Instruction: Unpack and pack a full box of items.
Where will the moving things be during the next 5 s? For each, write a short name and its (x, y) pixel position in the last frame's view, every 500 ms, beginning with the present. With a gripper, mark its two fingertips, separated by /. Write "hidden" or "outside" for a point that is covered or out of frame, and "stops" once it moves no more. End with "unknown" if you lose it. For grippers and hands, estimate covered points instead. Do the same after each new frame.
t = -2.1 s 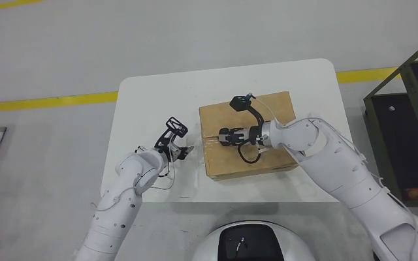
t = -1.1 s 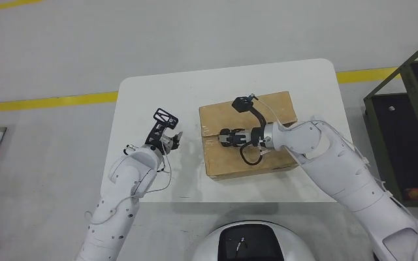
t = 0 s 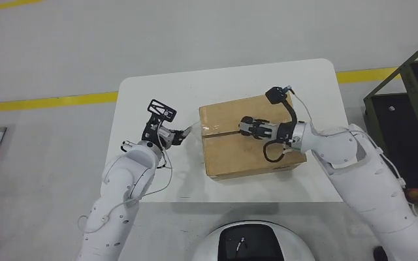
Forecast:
clear tape strip: (194, 133) (197, 132) (198, 132) (200, 132) (200, 135) (197, 141) (197, 141) (198, 138) (199, 134) (195, 131) (192, 129)
robot's left gripper: (156, 111)/(193, 131) (166, 103)/(203, 128) (187, 94)/(222, 125) (202, 89)/(237, 125) (164, 107)/(200, 138) (163, 122)/(196, 149) (170, 126)/(201, 150) (183, 130)/(202, 145) (189, 132)/(200, 141) (188, 133)/(197, 140) (188, 132)/(190, 133)
robot's right gripper: (239, 126)/(239, 126) (282, 110)/(282, 110) (312, 124)/(312, 124) (305, 126)/(305, 126) (298, 122)/(298, 122) (296, 121)/(296, 121) (300, 119)/(301, 119) (301, 119)/(301, 119) (300, 119)/(301, 119) (300, 117)/(300, 118) (301, 110)/(301, 110)

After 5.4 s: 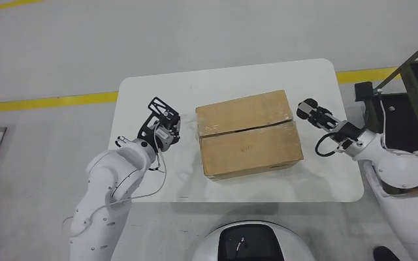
clear tape strip: (189, 127) (183, 119) (182, 117) (195, 117) (201, 132) (196, 142) stops
robot's left gripper: (180, 120)/(180, 120) (170, 115)/(170, 116) (162, 114)/(166, 115) (188, 107)/(195, 113) (215, 108)/(220, 115) (171, 108)/(204, 129) (168, 136)/(190, 143) (167, 137)/(180, 132) (182, 156)/(170, 130) (191, 163)/(184, 133) (196, 159)/(184, 127)
robot's right gripper: (298, 105)/(298, 105) (263, 112)/(263, 112) (257, 115)/(257, 115) (256, 115)/(256, 115) (289, 114)/(289, 114) (287, 115)/(287, 115) (271, 110)/(271, 110) (242, 117)/(242, 117) (234, 121)/(234, 121) stops

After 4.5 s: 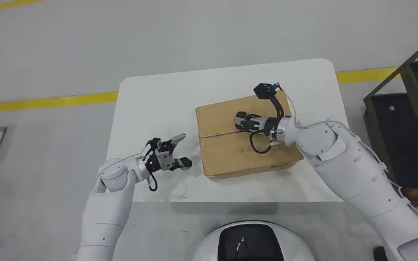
clear tape strip: (196, 144) (196, 144) (196, 142) (192, 134) (184, 126) (176, 118) (178, 122) (181, 123) (188, 123) (208, 124) (217, 132)
robot's left gripper: (191, 163)/(184, 133) (196, 159)/(184, 127) (197, 152)/(185, 121) (193, 135)/(192, 131) (185, 127)/(185, 126) (179, 119)/(179, 119) (175, 127)/(175, 127) (169, 131)/(169, 131) (193, 132)/(193, 131) (211, 132)/(211, 132) (219, 134)/(219, 134)
robot's right gripper: (234, 120)/(234, 120) (236, 119)/(237, 119) (237, 119)/(238, 119) (239, 118)/(239, 118) (238, 118)/(239, 118) (237, 118)/(237, 118) (234, 119)/(234, 119) (231, 129)/(231, 129) (230, 129)/(231, 129) (248, 112)/(249, 112) (301, 124)/(302, 125)

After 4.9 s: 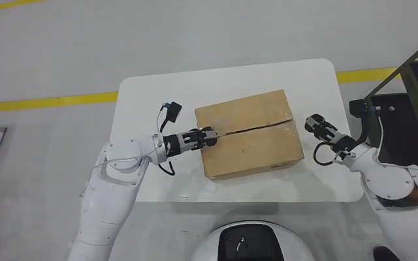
brown cardboard box: (248, 135) (237, 138) stops
clear tape strip: (217, 131) (218, 137) (213, 137) (210, 137) (209, 137) (209, 138) (209, 138) (209, 137) (211, 133) (217, 127) (223, 125)
robot's left gripper: (217, 134)/(218, 134) (218, 132)/(223, 129) (208, 131)/(224, 119) (187, 130)/(190, 113) (180, 140)/(183, 123) (166, 132)/(169, 112) (162, 130)/(165, 110) stops
robot's right gripper: (306, 119)/(306, 119) (284, 131)/(284, 131) (286, 128)/(286, 129) (277, 128)/(292, 121) (246, 129)/(258, 123) (229, 131)/(241, 123) (218, 139)/(230, 129) (219, 138)/(227, 131) (222, 122)/(222, 122) (233, 102)/(233, 102) (255, 106)/(255, 106)

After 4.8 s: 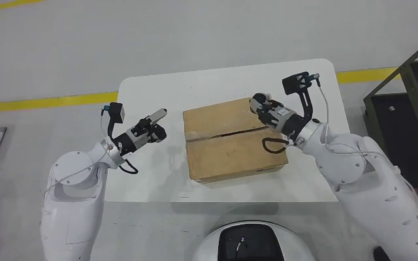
clear tape strip: (221, 124) (226, 127) (228, 130) (229, 131) stops
robot's left gripper: (162, 130)/(165, 110) (162, 130)/(165, 110) (162, 130)/(165, 110) (162, 130)/(165, 110) (162, 130)/(165, 110) (162, 130)/(165, 110) (163, 131)/(166, 111) (164, 131)/(167, 112) (164, 131)/(167, 112) (166, 128)/(169, 110) (203, 126)/(205, 124)
robot's right gripper: (250, 101)/(250, 101) (261, 109)/(261, 109) (263, 111)/(263, 111) (268, 115)/(268, 115) (271, 119)/(272, 119) (271, 121)/(272, 121) (270, 114)/(271, 114) (269, 109)/(269, 109) (271, 114)/(271, 114) (270, 117)/(271, 117) (273, 118)/(273, 118)

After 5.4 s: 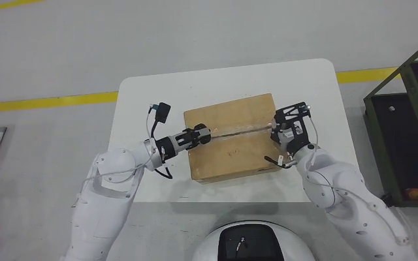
robot's left gripper: (210, 130)/(210, 130) (208, 132)/(209, 132) (209, 134)/(209, 134) (211, 134)/(211, 134) (183, 132)/(194, 115) (141, 136)/(143, 113) (145, 136)/(147, 115) (152, 135)/(157, 114) (155, 135)/(161, 114) (154, 134)/(161, 114) (126, 119)/(145, 104)
robot's right gripper: (273, 119)/(273, 119) (273, 119)/(273, 119) (266, 119)/(285, 114) (297, 98)/(299, 99) (271, 107)/(271, 107) (211, 129)/(211, 129) (213, 132)/(214, 132) (242, 131)/(243, 131) (293, 111)/(293, 111) (285, 127)/(285, 127) (316, 112)/(316, 112)

